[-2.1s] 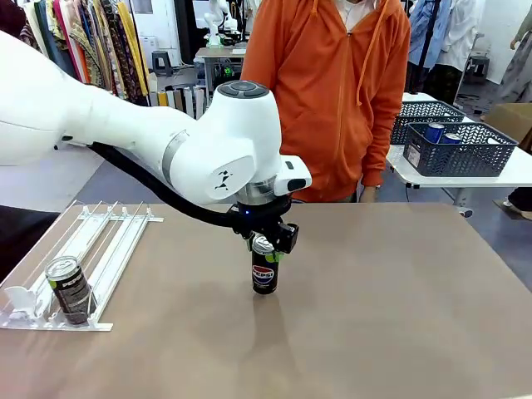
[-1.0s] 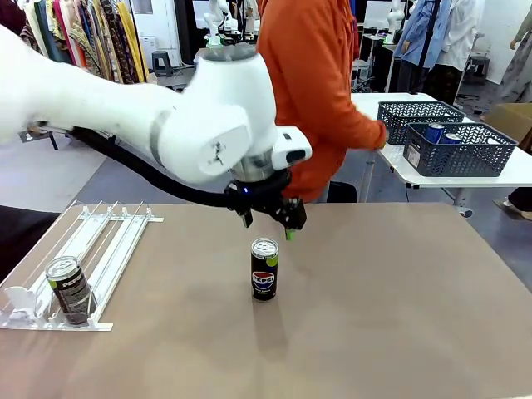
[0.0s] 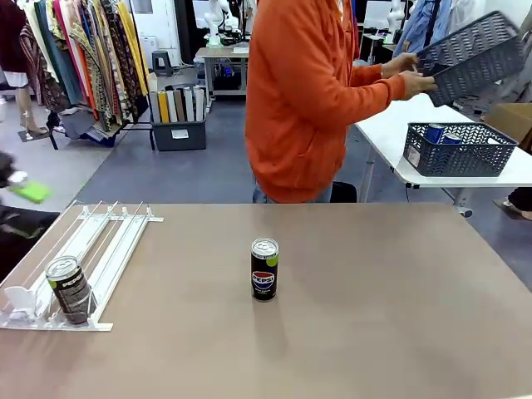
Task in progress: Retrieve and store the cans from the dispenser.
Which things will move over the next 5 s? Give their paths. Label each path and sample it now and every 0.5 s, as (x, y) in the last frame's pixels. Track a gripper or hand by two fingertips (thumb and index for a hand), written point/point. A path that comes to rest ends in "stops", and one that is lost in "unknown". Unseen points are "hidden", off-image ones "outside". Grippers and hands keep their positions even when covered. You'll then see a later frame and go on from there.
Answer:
black Pepsi can: (264, 270) (264, 270) (264, 270) (264, 270) (264, 270) (264, 270) (264, 270) (264, 270) (276, 262) (334, 222) (407, 203)
dark gray plastic basket: (471, 59) (445, 182) (424, 241) (428, 256) stops
hand on the left: (433, 79)/(437, 86) (382, 142)/(380, 151) (358, 185)/(352, 190) (343, 190)/(342, 197) (254, 205)/(249, 213) (262, 205)/(256, 214) (262, 205)/(255, 214) (272, 218)/(252, 233) (290, 225)/(265, 243) (343, 206)/(345, 218) (420, 188)/(427, 202)
hand on the right: (416, 60)/(418, 67) (423, 135)/(438, 138) (416, 182)/(427, 181) (420, 184)/(432, 190) (362, 196)/(368, 204) (367, 198)/(373, 205) (367, 198)/(373, 205) (350, 201)/(357, 208) (338, 204)/(344, 210) outside (335, 203)/(343, 209)
robot's left gripper: (54, 200)/(47, 227) (10, 196)/(14, 237) (11, 196)/(14, 235) (10, 196)/(13, 235) (44, 227)/(10, 250) (57, 226)/(2, 235) (55, 230)/(4, 243) (78, 244)/(29, 249) (84, 272)/(35, 275) (89, 279)/(41, 283) (89, 278)/(42, 283)

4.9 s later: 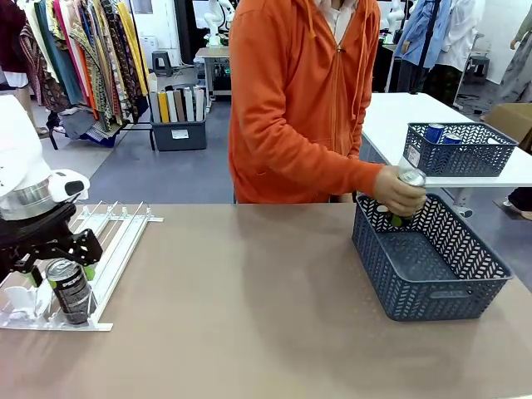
black Pepsi can: (405, 198) (416, 224) stops
black Pepsi can: (71, 292) (71, 292) (68, 280) (63, 264) (48, 233) (37, 208) (148, 230) (253, 260) (255, 277) (254, 279) (254, 282)
hand on the left: (418, 183)/(425, 197) (427, 207)/(438, 220) (351, 201)/(353, 211) (290, 197)/(284, 203) outside outside outside outside outside outside outside
hand on the right: (334, 203)/(342, 209) (341, 202)/(347, 208) (346, 201)/(353, 207) (352, 200)/(359, 207) (359, 197)/(366, 205) (366, 196)/(372, 204) (356, 199)/(362, 207) (341, 203)/(347, 209) (317, 204)/(323, 210) stops
robot's left gripper: (90, 278)/(42, 282) (85, 279)/(51, 284) (84, 280)/(53, 284) (74, 240)/(40, 244) (42, 189)/(4, 193) (45, 195)/(8, 198) (113, 203)/(80, 206) (265, 252)/(238, 246) (269, 273)/(244, 264) (270, 272)/(241, 261) (274, 263)/(235, 250)

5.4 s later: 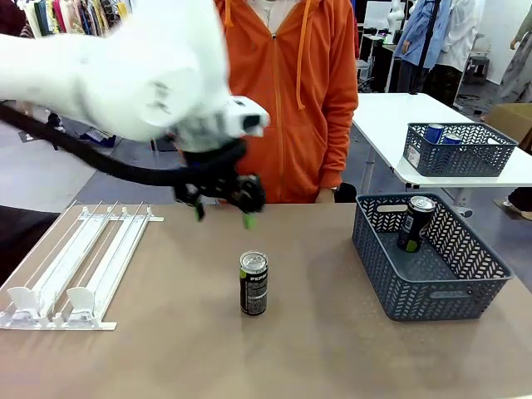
black Pepsi can: (416, 224) (416, 224) (416, 224) (416, 224) (416, 224) (416, 224) (416, 224) (416, 224) (419, 214) (439, 166) (458, 118)
black Pepsi can: (254, 283) (295, 253) (337, 223) (378, 193) (381, 210) (384, 224) (384, 224) (384, 224) (389, 215) (416, 170) (442, 125)
dark gray plastic basket: (430, 257) (430, 257) (430, 257) (430, 257) (430, 257) (430, 257) (430, 257) (430, 257) (434, 246) (455, 190) (477, 134)
hand on the left: outside outside outside (378, 162)/(388, 170) (349, 170)/(352, 178) (301, 186)/(298, 194) outside outside (315, 182)/(310, 190) (373, 150)/(370, 159) (431, 117)/(430, 128)
hand on the right: (317, 203)/(323, 210) (322, 202)/(329, 210) (327, 202)/(334, 209) (332, 201)/(339, 209) (345, 199)/(351, 207) (357, 197)/(362, 205) (362, 197)/(368, 205) (365, 195)/(372, 203) (374, 178)/(384, 183) (402, 139)/(414, 140) (430, 100)/(444, 97)
robot's left gripper: (252, 228)/(208, 219) (102, 213)/(68, 228) outside outside outside stops

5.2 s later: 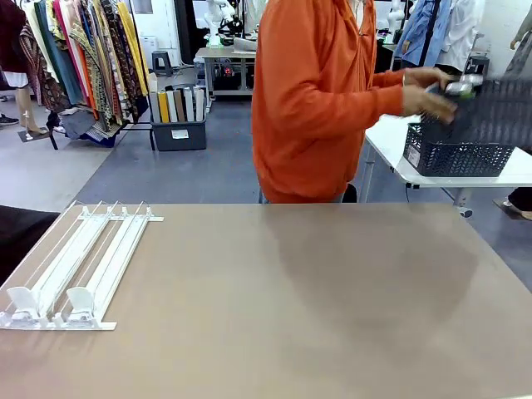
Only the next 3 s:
black Pepsi can: (465, 99) (449, 109) (432, 119) (415, 129) stops
black Pepsi can: (453, 107) (437, 113) (421, 118) (405, 124) stops
dark gray plastic basket: (485, 111) (465, 116) (446, 121) (426, 126) stops
hand on the left: (454, 104)/(454, 116) (433, 114)/(432, 125) (413, 125)/(411, 134) (392, 136)/(389, 144) (324, 187)/(318, 194) outside outside
hand on the right: (441, 84)/(456, 80) (413, 108)/(426, 106) (385, 131)/(395, 131) (357, 155)/(365, 157) (357, 195)/(363, 201) (357, 202)/(363, 209) (359, 203)/(364, 210)

